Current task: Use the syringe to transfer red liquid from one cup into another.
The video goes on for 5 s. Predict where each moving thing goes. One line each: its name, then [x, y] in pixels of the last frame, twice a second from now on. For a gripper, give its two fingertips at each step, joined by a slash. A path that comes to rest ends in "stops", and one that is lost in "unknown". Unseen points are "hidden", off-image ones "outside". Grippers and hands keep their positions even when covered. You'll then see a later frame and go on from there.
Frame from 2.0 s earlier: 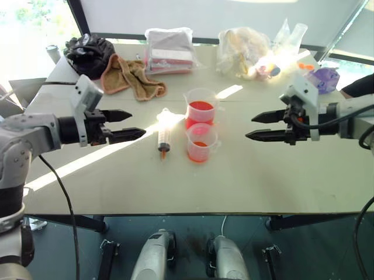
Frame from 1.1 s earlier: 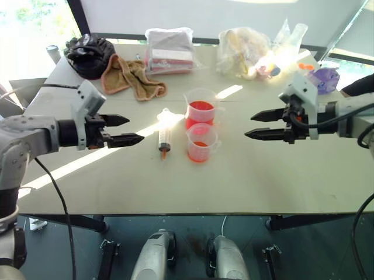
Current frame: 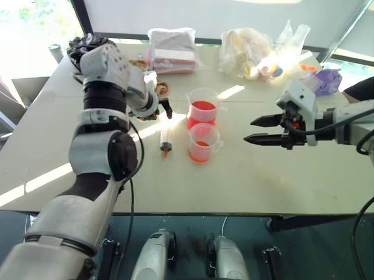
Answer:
clear syringe with orange tip: [165, 133] [165, 133] [165, 133] [160, 131] [166, 47] [205, 41] [216, 68] [215, 76] [213, 78] [212, 78] [208, 78]
left gripper: [154, 120]/[171, 118] [155, 126]/[173, 125] [156, 133]/[175, 131] [154, 132]/[167, 129] [173, 45]/[166, 45] [218, 42]/[202, 41] [226, 75]/[211, 66] [225, 84]/[210, 75] [223, 85]/[209, 76] [221, 84]/[207, 75] [219, 83]/[205, 75]
right gripper: [243, 139]/[250, 124] [243, 139]/[251, 124] [243, 139]/[251, 124] [243, 138]/[251, 124] [241, 137]/[248, 122] [238, 124]/[248, 109] [235, 82]/[245, 71] [220, 49]/[228, 49] [209, 52]/[215, 52] [205, 50]/[211, 50] [199, 48]/[205, 48]

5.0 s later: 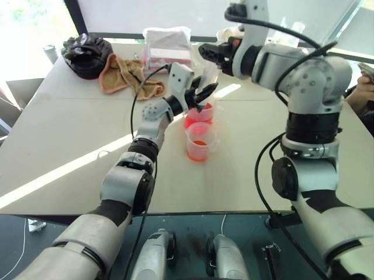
clear syringe with orange tip: [208, 78] [206, 78] [206, 78] [206, 78] [206, 76] [205, 74] [205, 73] [206, 73] [208, 73] [210, 72] [211, 56]
left gripper: [219, 83]/[205, 75] [215, 83]/[201, 75] [216, 85]/[202, 76] [215, 84]/[201, 76] [214, 84]/[200, 76] [214, 83]/[200, 76] [214, 83]/[200, 76] [214, 83]/[200, 76] [215, 84]/[201, 76] [215, 87]/[201, 79] [219, 69]/[203, 64]
right gripper: [199, 48]/[205, 48] [206, 47]/[212, 45] [205, 48]/[210, 47] [205, 46]/[210, 44] [206, 42]/[211, 41] [206, 38]/[210, 37] [206, 37]/[211, 36] [207, 36]/[212, 34] [202, 37]/[207, 36] [216, 9]/[220, 8] [224, 70]/[231, 68]

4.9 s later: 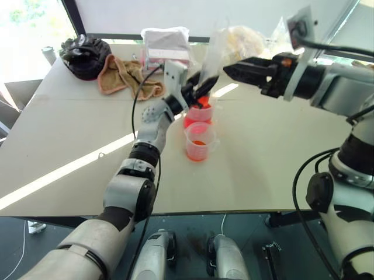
clear syringe with orange tip: [212, 60] [205, 40] [219, 71] [220, 86] [218, 89] [216, 93] [214, 96] [212, 94] [209, 96] [208, 100] [208, 103]
left gripper: [219, 76]/[205, 69] [219, 43]/[198, 41] [228, 89]/[210, 78] [226, 104]/[210, 92] [224, 108]/[208, 96] [223, 110]/[207, 98] [221, 112]/[206, 100] [220, 110]/[205, 99] [217, 110]/[202, 100] [216, 113]/[201, 103] [217, 113]/[201, 104]
right gripper: [223, 69]/[229, 67] [228, 75]/[239, 70] [240, 76]/[251, 71] [246, 62]/[257, 56] [237, 48]/[247, 46] [232, 56]/[242, 53] [227, 63]/[236, 60] [223, 60]/[231, 58] [218, 62]/[226, 60] [217, 67]/[223, 66] [217, 72]/[222, 72]

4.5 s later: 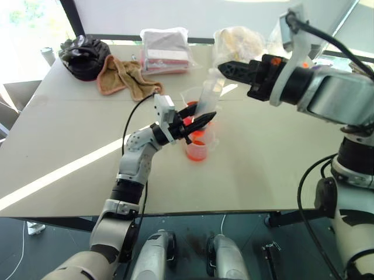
clear syringe with orange tip: [208, 100] [208, 103] [208, 105] [209, 105] [214, 101] [217, 96] [186, 50] [167, 114] [162, 132] [164, 132] [160, 132]
left gripper: [216, 113]/[201, 103] [217, 113]/[201, 104] [217, 114]/[202, 104] [219, 114]/[204, 104] [223, 110]/[207, 99] [226, 106]/[210, 95] [198, 49]/[182, 55] [175, 111]/[170, 114] [175, 125]/[169, 127] [164, 104]/[159, 110] [134, 155]/[126, 133]
right gripper: [217, 67]/[223, 66] [217, 72]/[222, 72] [216, 78]/[221, 77] [218, 82]/[224, 81] [228, 87]/[234, 85] [241, 85]/[248, 82] [236, 90]/[241, 88] [233, 95]/[237, 94] [231, 97]/[236, 96] [238, 108]/[245, 103] [241, 137]/[244, 128]

